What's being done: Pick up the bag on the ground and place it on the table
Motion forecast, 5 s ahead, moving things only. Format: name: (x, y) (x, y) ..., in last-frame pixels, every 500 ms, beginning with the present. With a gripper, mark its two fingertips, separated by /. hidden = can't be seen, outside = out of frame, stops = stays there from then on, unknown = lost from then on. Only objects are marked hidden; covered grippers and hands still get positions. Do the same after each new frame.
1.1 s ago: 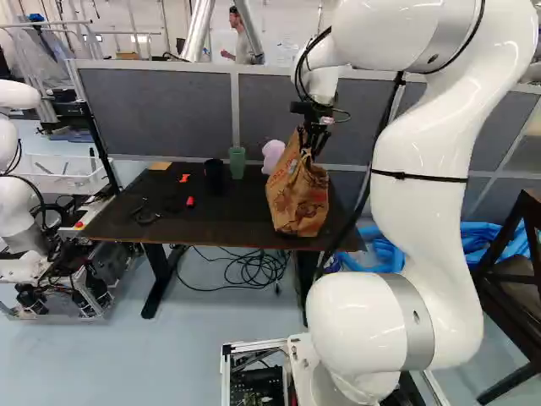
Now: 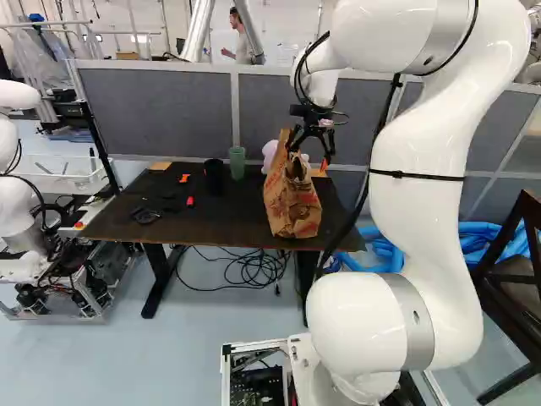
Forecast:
brown paper bag: (291, 189) (290, 189) (290, 189) (290, 189) (290, 189) (290, 189) (284, 179) (279, 169) (274, 160) (272, 156) (272, 156)
robot's right gripper: (293, 171)/(317, 174) (289, 164)/(324, 169) (288, 155)/(325, 160) (286, 145)/(323, 150) (286, 141)/(324, 145) stops

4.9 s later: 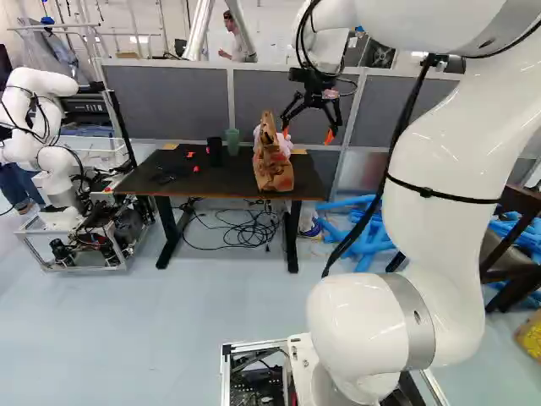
robot's right gripper: (286, 141)/(324, 145) (286, 141)/(324, 145) (286, 143)/(323, 147) (285, 147)/(321, 151) (284, 153)/(319, 156) (283, 159)/(317, 161) (282, 165)/(315, 167) (281, 171)/(315, 171) (280, 175)/(315, 175) (280, 178)/(315, 178) (280, 181)/(316, 180)

